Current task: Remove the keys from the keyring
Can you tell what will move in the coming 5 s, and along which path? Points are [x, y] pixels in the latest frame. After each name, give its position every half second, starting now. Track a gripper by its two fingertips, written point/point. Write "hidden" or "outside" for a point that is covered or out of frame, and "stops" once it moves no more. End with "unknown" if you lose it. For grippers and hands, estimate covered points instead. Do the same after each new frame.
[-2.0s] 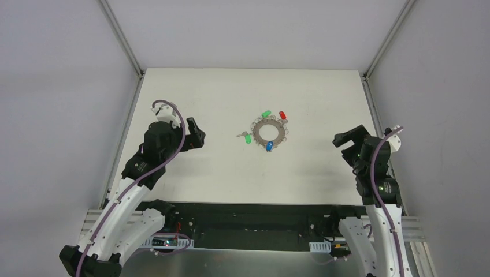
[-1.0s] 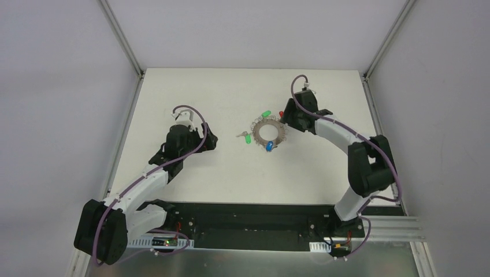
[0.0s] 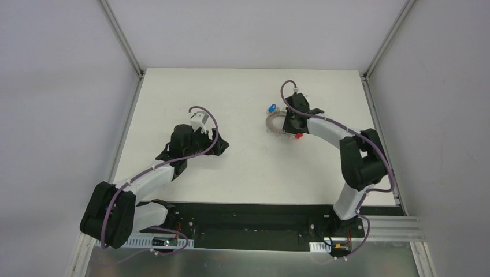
large metal keyring with tagged keys: [282, 123] [283, 129] [261, 144] [254, 156] [254, 152] [251, 149] [247, 153] [249, 152] [251, 136] [250, 135] [250, 140]
key with red tag: [298, 136] [295, 135] [274, 143] [258, 145] [261, 142] [262, 145] [261, 153] [260, 153] [263, 143] [260, 147] [262, 155]
robot's left gripper: [214, 140]/[228, 143] [218, 138]/[231, 143] [231, 143]/[241, 153] [238, 147]/[246, 160] [226, 137]/[238, 152] [236, 148]/[245, 162] [240, 156]/[240, 157] [240, 157]/[240, 159] [242, 134]/[242, 135] [241, 135]/[241, 137] [244, 139]/[243, 141]
robot's right gripper: [286, 130]/[286, 130] [281, 122]/[281, 122] [266, 132]/[266, 132] [256, 140]/[256, 140] [257, 135]/[257, 135] [252, 136]/[252, 136] [247, 142]/[258, 140] [267, 146]/[278, 138] [270, 140]/[277, 129] [270, 145]/[272, 133] [262, 147]/[263, 139]

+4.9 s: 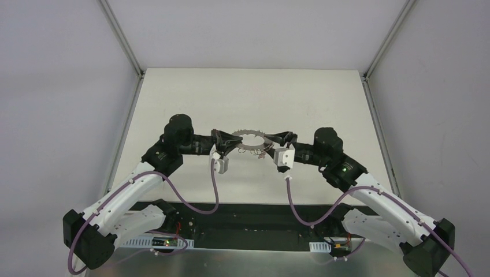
large metal keyring with tagged keys: [250, 140] [253, 130] [257, 109] [259, 100] [259, 106] [261, 120] [262, 134] [229, 158] [241, 150] [244, 150] [245, 151]
key with red tag: [261, 155] [262, 146] [261, 127] [264, 119] [263, 124] [258, 132] [252, 140] [235, 152] [229, 143] [232, 139] [232, 140]
robot's left gripper: [243, 139]/[243, 141] [245, 125]/[248, 143] [229, 116]/[244, 136] [255, 116]/[264, 132] [267, 110]/[269, 126] [271, 118]/[271, 119] [259, 132]/[259, 132] [240, 149]/[240, 150] [235, 140]/[235, 140] [239, 137]/[239, 137] [240, 138]/[241, 138]
robot's right gripper: [263, 148]/[264, 136] [263, 137]/[264, 135] [269, 111]/[270, 109] [269, 109]/[270, 107] [268, 112]/[269, 109] [271, 112]/[272, 109] [269, 134]/[275, 128] [265, 151]/[270, 143] [256, 143]/[259, 137] [252, 141]/[255, 135] [251, 144]/[253, 139]

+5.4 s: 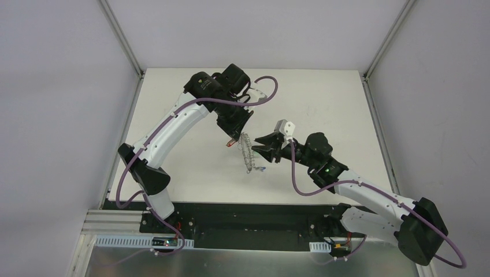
large metal keyring with tagged keys: [247, 152] [240, 151] [239, 157] [250, 154] [249, 155] [246, 156] [243, 157] [232, 150] [231, 151] [232, 160] [236, 163]
key with red tag: [232, 142] [233, 143] [235, 144] [236, 144] [238, 145] [239, 147] [240, 149] [225, 141] hidden hidden hidden
robot's left gripper: [238, 139]/[238, 139] [238, 140]/[239, 140] [241, 142]/[241, 142] [241, 141]/[241, 142] [244, 146]/[245, 146] [246, 146]/[247, 146] [246, 145]/[246, 146] [231, 138]/[231, 139] [226, 135]/[226, 136] [223, 147]/[223, 148] [229, 151]/[229, 152]
robot's right gripper: [251, 147]/[254, 140] [244, 147]/[248, 140] [241, 143]/[243, 140] [245, 142]/[245, 142] [250, 148]/[250, 148] [250, 152]/[250, 152] [244, 151]/[247, 145] [254, 147]/[260, 137] [261, 129]/[268, 123] [252, 135]/[256, 127] [240, 148]/[239, 140]

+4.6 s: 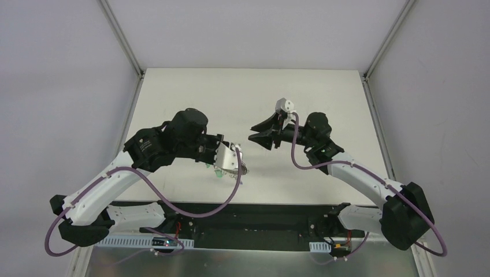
large metal keyring with tagged keys: [232, 161] [237, 164] [236, 171] [240, 161] [246, 147] [235, 151] [242, 143] [244, 154] [236, 155] [242, 150] [241, 136]
robot's left gripper: [224, 148]/[224, 149] [230, 151]/[230, 152] [231, 151]/[231, 152] [232, 148]/[231, 149] [231, 133]/[231, 134] [233, 130]/[233, 130] [233, 131]/[233, 132] stops
robot's right gripper: [248, 137]/[251, 129] [239, 151]/[237, 143] [233, 154]/[231, 146] [230, 153]/[230, 152] [237, 131]/[237, 131] [244, 127]/[243, 120] [242, 126]/[242, 118] [237, 139]/[237, 130] [236, 142]/[236, 142] [236, 138]/[236, 138] [241, 122]/[241, 122]

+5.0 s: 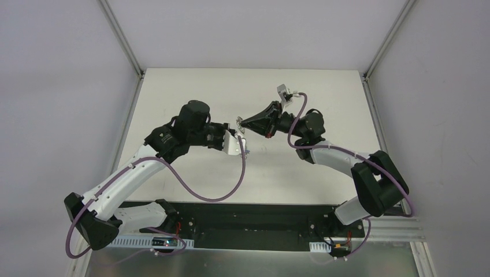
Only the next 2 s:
large metal keyring with tagged keys: [241, 135] [264, 129] [281, 139] [305, 115] [299, 120]
key with red tag: hidden [234, 127] [212, 112] [211, 100] [211, 100]
robot's left gripper: [235, 134]/[235, 135] [239, 122]/[239, 123] [212, 107]/[214, 107] [192, 110]/[210, 104] [176, 105]/[197, 98]
robot's right gripper: [241, 122]/[241, 122] [269, 115]/[269, 115] [292, 123]/[292, 123] [307, 105]/[307, 105] [311, 78]/[335, 84]

